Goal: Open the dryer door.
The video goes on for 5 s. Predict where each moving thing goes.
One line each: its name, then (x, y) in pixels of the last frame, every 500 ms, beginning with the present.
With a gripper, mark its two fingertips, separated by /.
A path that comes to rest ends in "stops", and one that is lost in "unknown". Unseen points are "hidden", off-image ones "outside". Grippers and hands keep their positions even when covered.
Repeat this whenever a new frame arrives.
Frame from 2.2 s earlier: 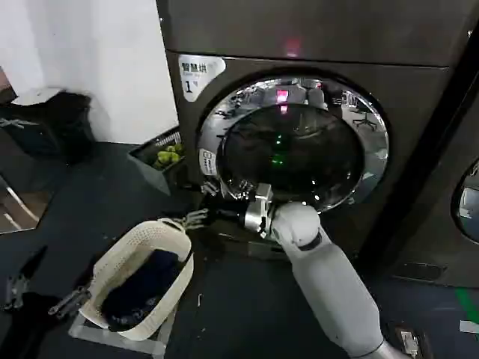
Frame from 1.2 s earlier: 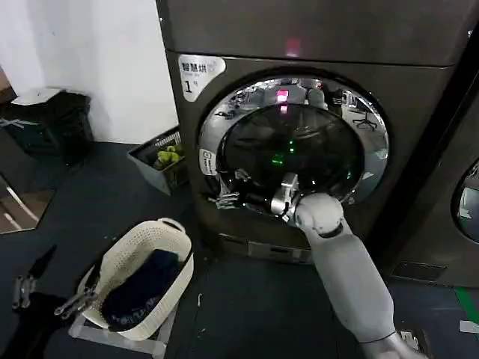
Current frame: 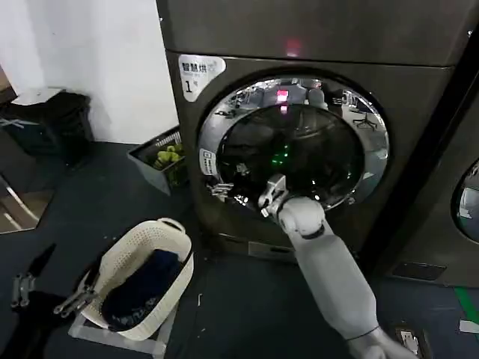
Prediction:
round glass dryer door with chrome rim: (293, 146) (293, 146) (293, 147) (292, 150) (292, 158) (292, 166) (292, 173) (292, 178) (295, 186) (297, 190) (298, 191)
robot's left gripper: (40, 254)/(88, 261) (41, 254)/(88, 261) (40, 254)/(87, 261) (33, 255)/(80, 260) (13, 251)/(61, 253) (15, 240)/(58, 242) (35, 216)/(69, 219) (73, 196)/(101, 203) (110, 194)/(135, 205) (139, 189)/(160, 202) (180, 196)/(198, 212)
robot's right gripper: (181, 177)/(200, 162) (179, 178)/(198, 164) (176, 180)/(194, 165) (177, 193)/(192, 175) (184, 223)/(190, 199) (197, 252)/(195, 223) (210, 255)/(207, 225) (221, 268)/(212, 235) (238, 285)/(226, 250) (269, 273)/(260, 236) (321, 239)/(322, 206)

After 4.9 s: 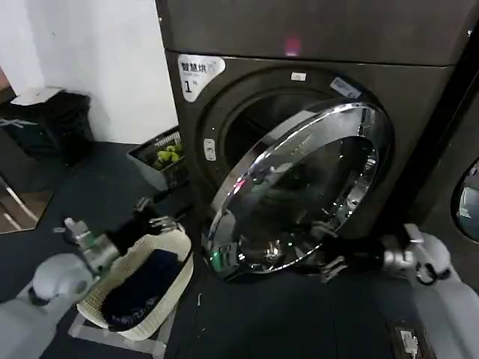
round glass dryer door with chrome rim: (298, 191) (300, 194) (305, 199) (321, 217) (349, 232) (386, 246) (425, 248) (450, 240) (462, 226) (460, 212) (458, 210)
robot's left gripper: (171, 193)/(190, 207) (198, 198)/(214, 216) (224, 207)/(239, 228) (257, 217)/(270, 242) (297, 223)/(311, 249) (334, 219)/(349, 246) (361, 212)/(379, 239) (380, 205)/(400, 231) (396, 200)/(419, 225) (396, 195)/(419, 224) (360, 179)/(383, 208)
robot's right gripper: (306, 249)/(304, 215) (383, 222)/(394, 195) outside outside outside outside outside outside outside stops

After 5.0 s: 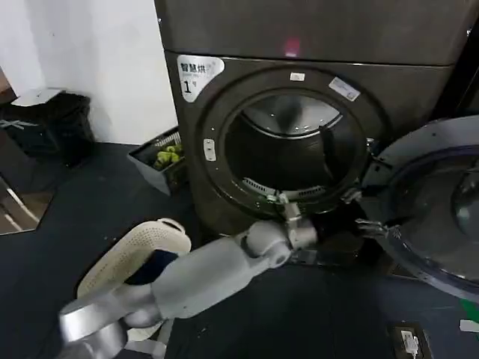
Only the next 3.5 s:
robot's left gripper: (360, 179)/(383, 208) (305, 186)/(325, 214) (234, 233)/(245, 263) (151, 252)/(157, 282) (106, 257)/(107, 288) (80, 262)/(76, 293) (79, 261)/(76, 292) (77, 264)/(72, 296)

